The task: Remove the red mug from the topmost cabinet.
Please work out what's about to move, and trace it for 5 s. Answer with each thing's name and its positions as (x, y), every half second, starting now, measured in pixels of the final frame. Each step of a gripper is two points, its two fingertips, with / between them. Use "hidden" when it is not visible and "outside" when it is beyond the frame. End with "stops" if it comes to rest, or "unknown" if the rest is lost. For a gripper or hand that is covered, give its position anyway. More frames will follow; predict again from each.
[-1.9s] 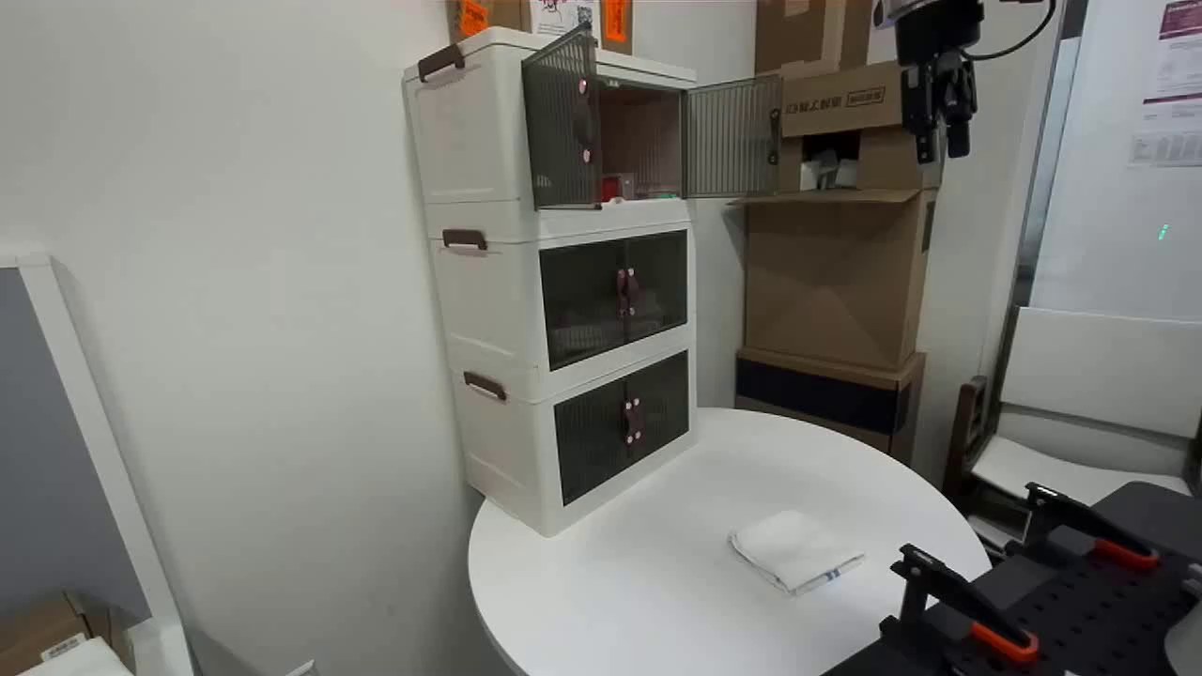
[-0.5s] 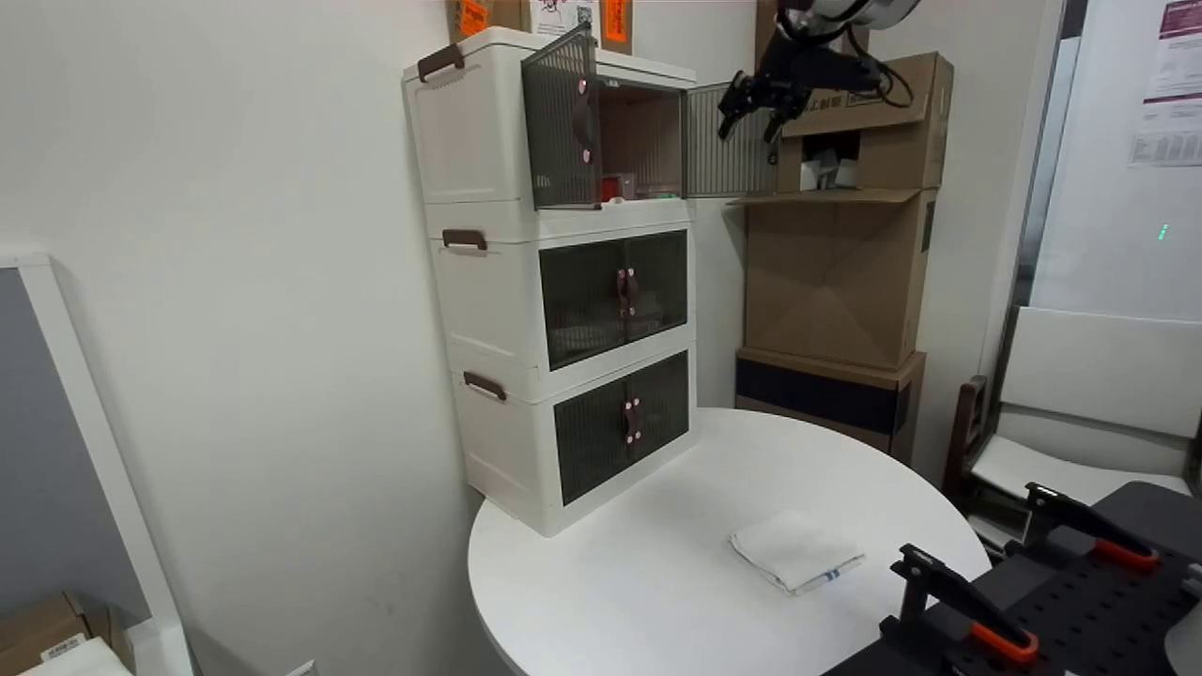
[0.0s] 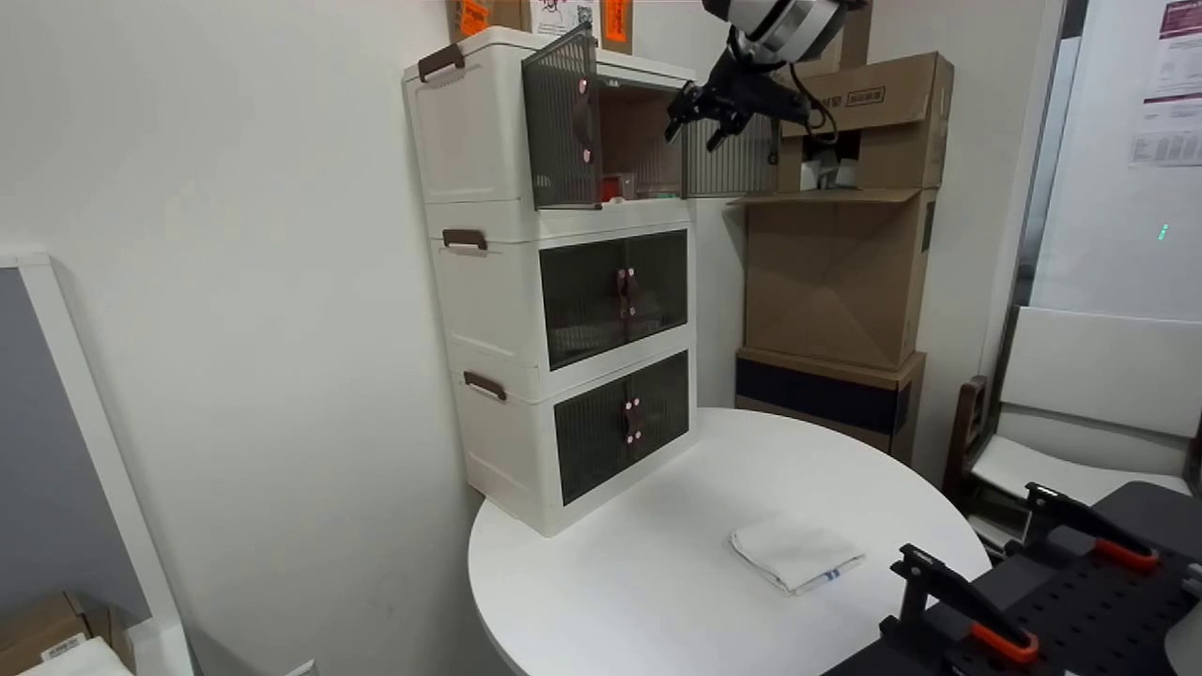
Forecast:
gripper: (707, 149)/(669, 142) (688, 170)/(651, 162) (678, 180)/(641, 173) (653, 179)/(615, 170) (631, 187)/(593, 178) (624, 188)/(585, 178) (617, 189)/(583, 180) (606, 185)/(586, 180) (596, 180)/(596, 180) (599, 162)/(598, 162) (623, 142)/(614, 138)

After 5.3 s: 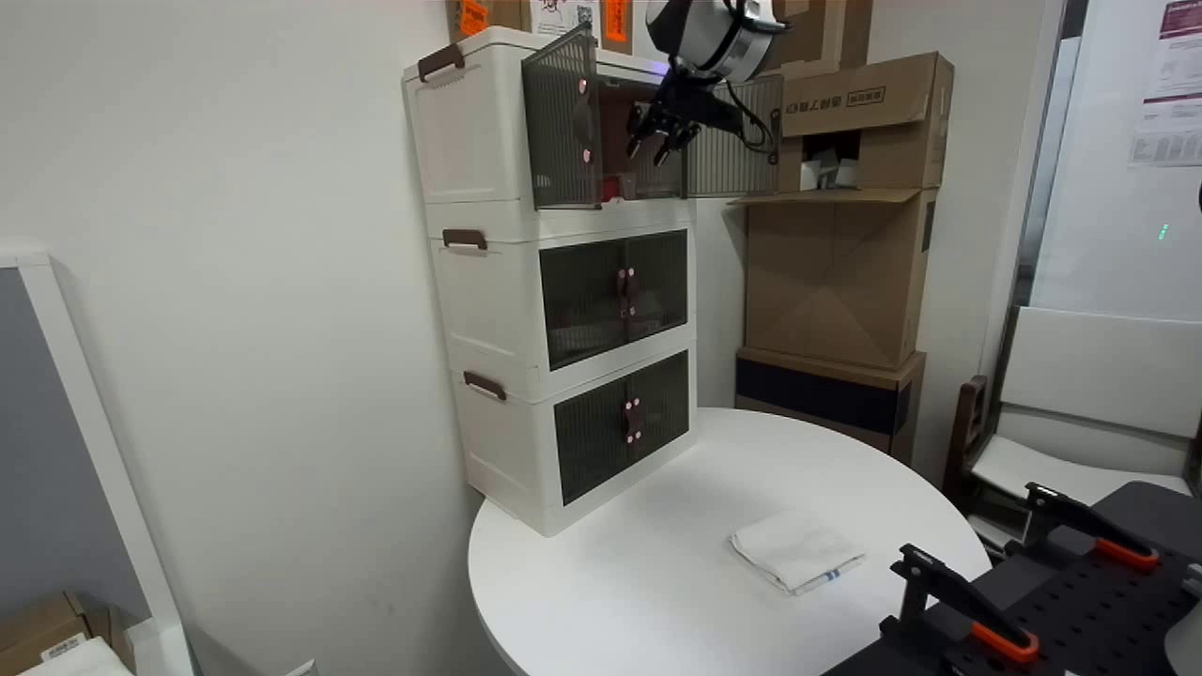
gripper: (656, 164)/(632, 159) (661, 190)/(622, 180) (653, 187)/(613, 172) (644, 193)/(608, 179) (622, 192)/(601, 184) (614, 195)/(608, 193) (621, 170)/(594, 155) (633, 173)/(597, 149) (630, 196)/(593, 174) (625, 206)/(591, 186) (610, 198)/(596, 191)

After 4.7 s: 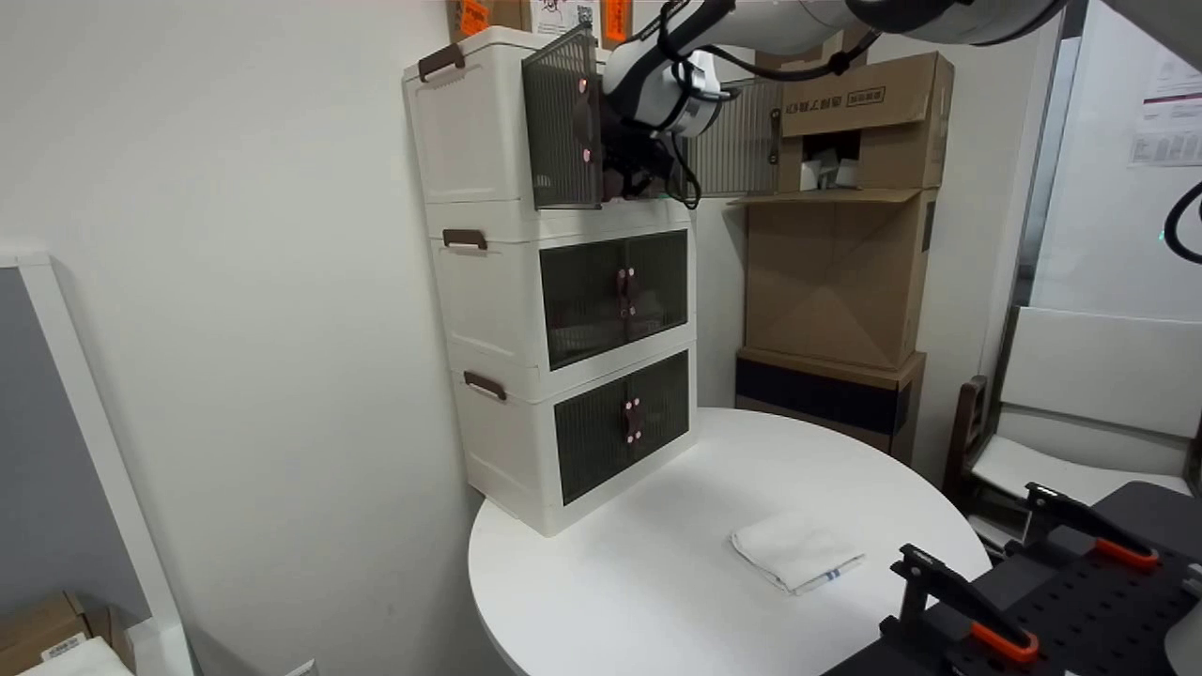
red mug: (603, 192) (601, 191) (599, 190) (616, 177) (636, 163) (668, 157) (719, 227) (768, 338) (807, 384) (836, 416) (823, 456)
gripper: (617, 204)/(592, 190) (605, 195)/(601, 193) (606, 190)/(603, 189) (637, 165)/(634, 164) (651, 149)/(647, 148) (689, 159)/(686, 158) (741, 217)/(737, 216) (785, 335)/(781, 335) (830, 373)/(827, 373) (851, 403)/(848, 404) (837, 440)/(834, 441)

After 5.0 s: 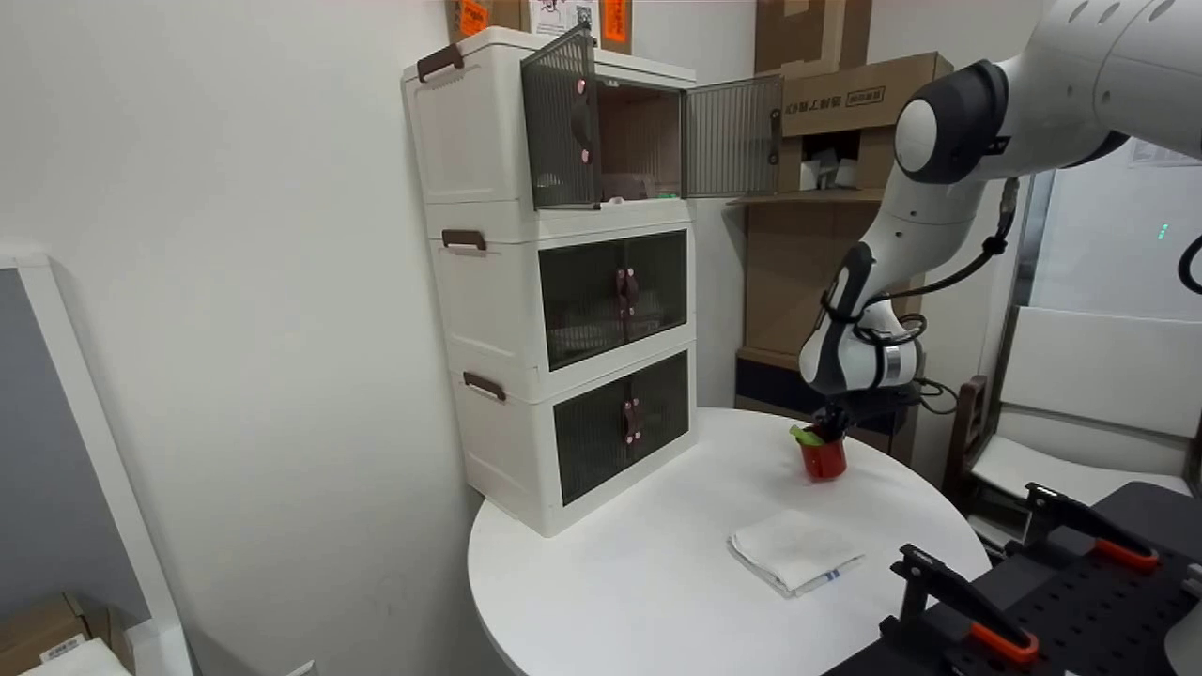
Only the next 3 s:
gripper: (837, 440)/(834, 441) (832, 439)/(817, 443) (832, 408)/(800, 414) (852, 330)/(815, 332) (820, 257)/(781, 260) (792, 187)/(753, 189) (808, 144)/(773, 142)

